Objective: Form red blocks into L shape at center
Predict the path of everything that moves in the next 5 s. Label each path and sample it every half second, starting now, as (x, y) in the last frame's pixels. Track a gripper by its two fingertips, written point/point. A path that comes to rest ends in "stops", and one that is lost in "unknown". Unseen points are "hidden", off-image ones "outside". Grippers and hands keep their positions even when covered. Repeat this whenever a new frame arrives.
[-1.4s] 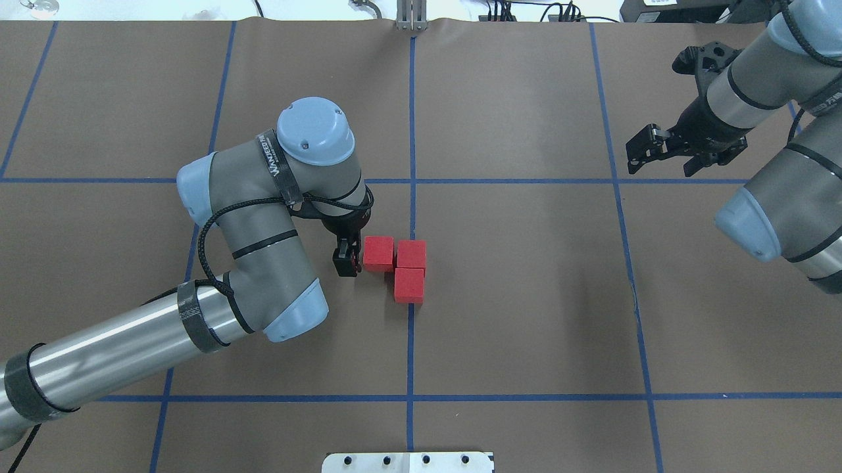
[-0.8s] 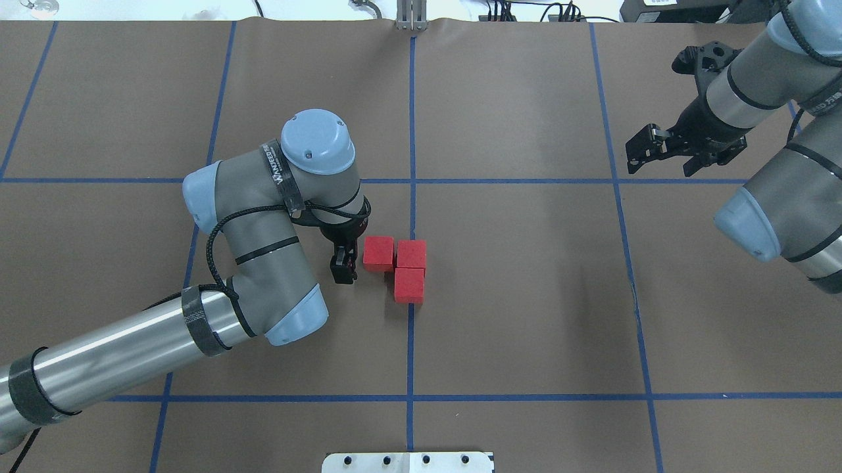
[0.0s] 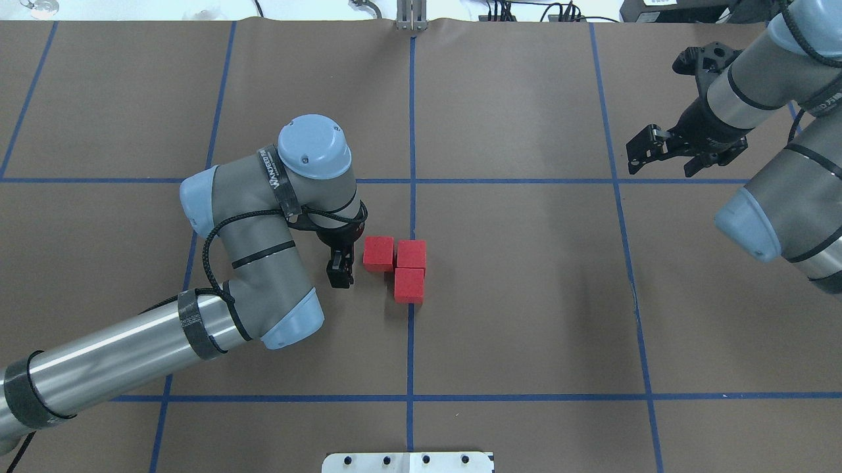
robot's left gripper: (348, 281)/(355, 237) (347, 285)/(354, 241) (347, 292)/(355, 248) (350, 298)/(358, 254) (354, 301)/(362, 257) (356, 304)/(364, 260) (347, 308)/(357, 263) (293, 314)/(315, 267) (185, 298)/(228, 257) (36, 249)/(97, 226) outside
robot's right gripper: (633, 170)/(684, 172) (633, 171)/(685, 173) (633, 171)/(685, 173) (634, 171)/(685, 173) (634, 171)/(685, 173) (634, 171)/(685, 173) (633, 170)/(685, 172) (643, 166)/(695, 169) (681, 146)/(734, 147) (752, 133)/(805, 132) (819, 134)/outside

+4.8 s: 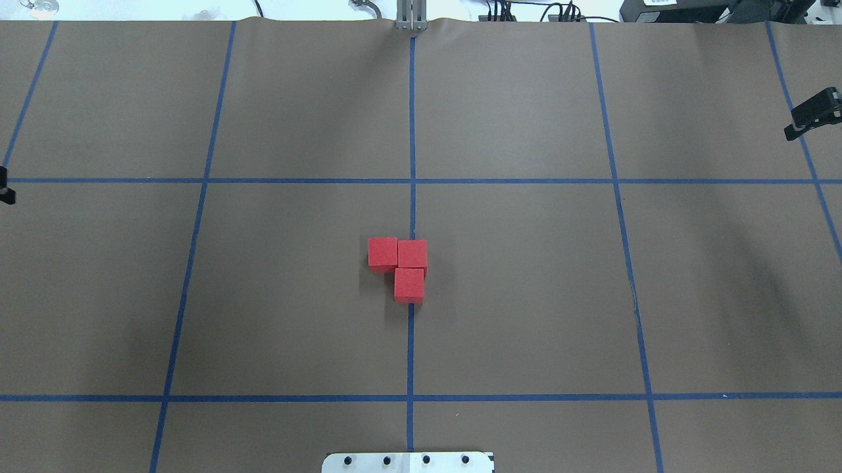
robot's left gripper: outside/(12, 202) outside outside outside outside outside outside outside stops
robot's right gripper: (791, 135)/outside outside outside outside outside stops

